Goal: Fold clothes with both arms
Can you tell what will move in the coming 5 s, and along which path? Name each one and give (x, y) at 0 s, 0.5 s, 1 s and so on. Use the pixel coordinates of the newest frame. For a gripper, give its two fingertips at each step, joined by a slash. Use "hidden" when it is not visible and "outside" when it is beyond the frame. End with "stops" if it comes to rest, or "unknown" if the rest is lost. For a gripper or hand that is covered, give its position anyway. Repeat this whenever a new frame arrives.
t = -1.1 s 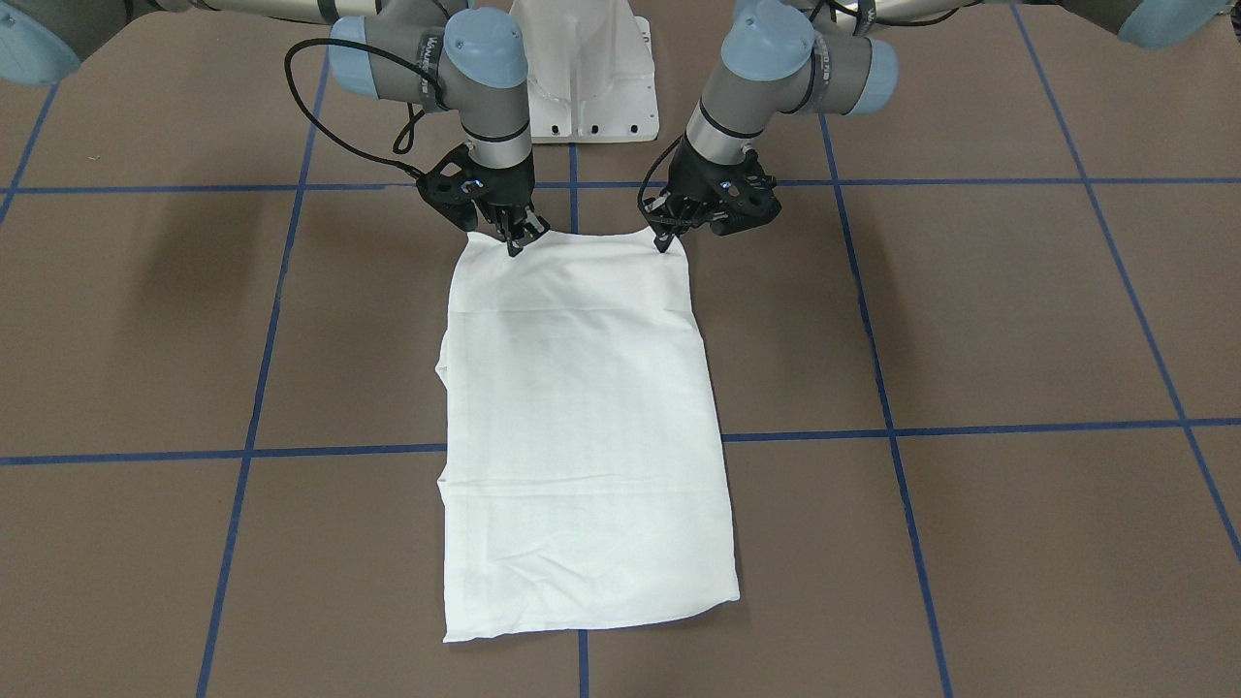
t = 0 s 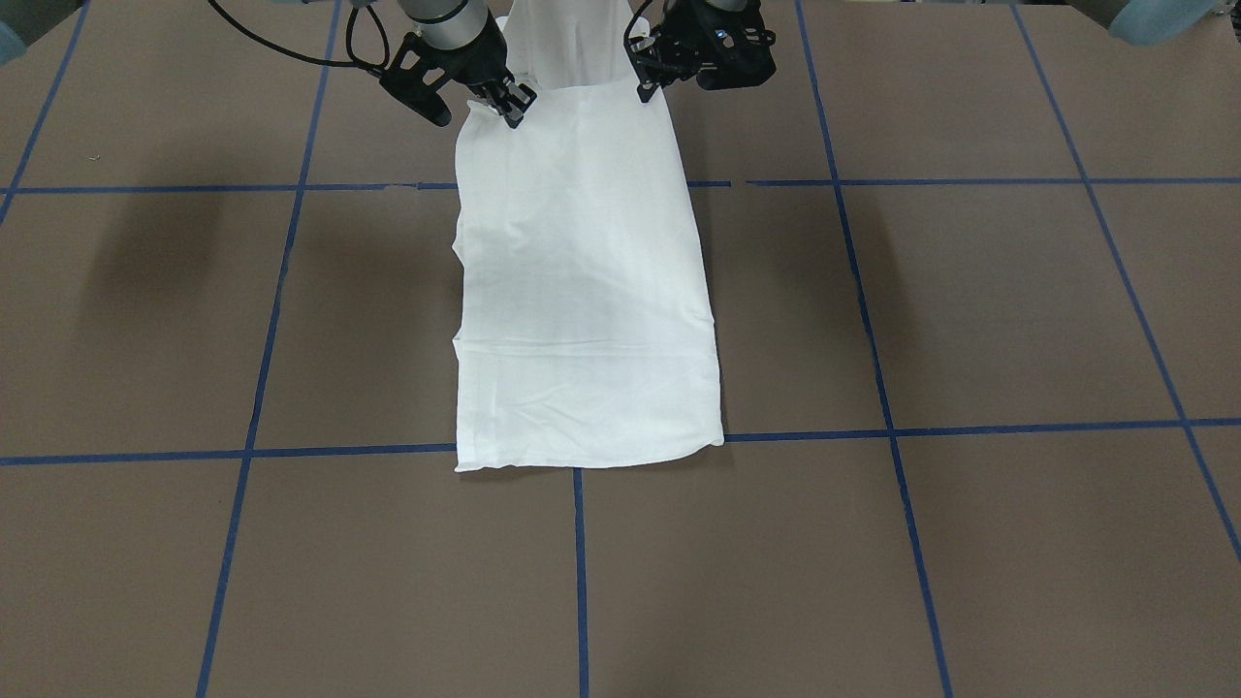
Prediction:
white garment: (584, 289) (585, 292) (587, 321) (588, 349) (590, 358) (591, 368) (591, 370) (591, 375) (591, 387) stops
robot's left gripper: (642, 101)/(640, 101) (647, 109)/(645, 110) (661, 179)/(658, 179) (676, 256)/(673, 256) (687, 310)/(685, 311) (691, 351)/(689, 352) (698, 388)/(696, 389) (702, 390)/(692, 394) (753, 395)/(705, 418) (873, 410)/(811, 425) (1128, 418)/(1045, 420)
robot's right gripper: (516, 125)/(513, 123) (508, 164)/(505, 163) (492, 230)/(489, 230) (499, 273)/(496, 273) (515, 329)/(511, 329) (519, 367)/(515, 366) (519, 369)/(516, 369) (530, 376)/(499, 372) (541, 372)/(469, 360) (420, 404)/(336, 397) (89, 435)/outside

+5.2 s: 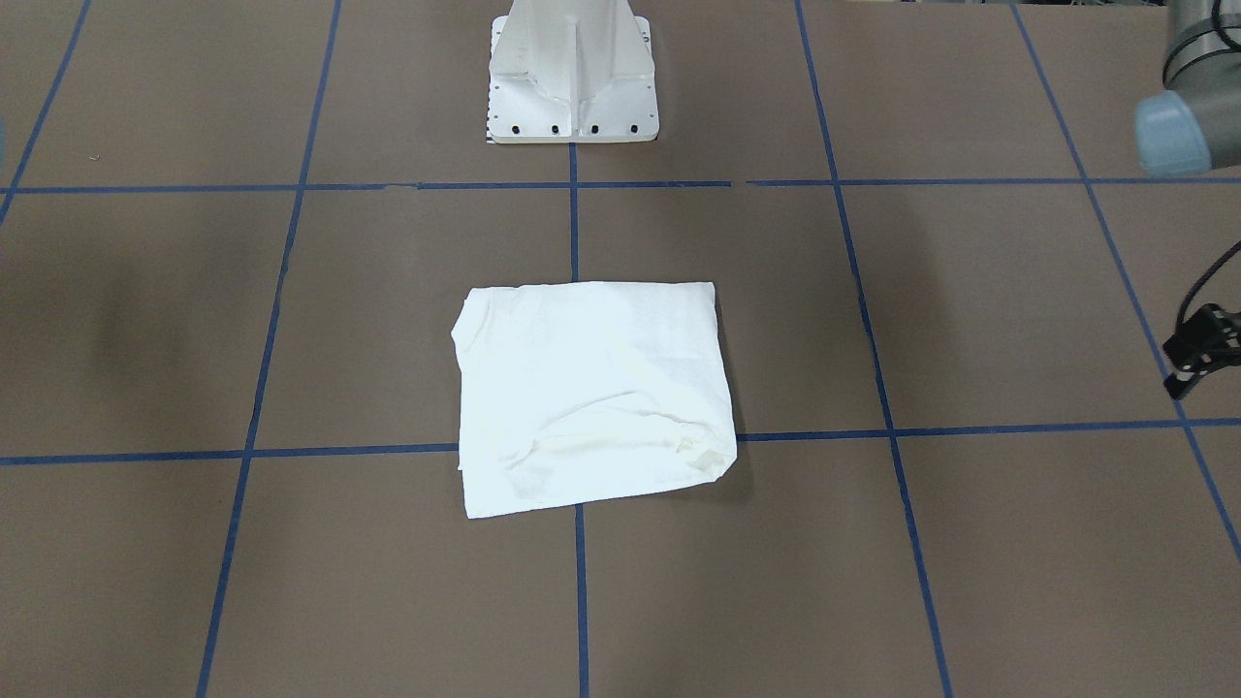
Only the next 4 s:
robot's left gripper: outside/(1161, 398) outside outside outside outside outside stops

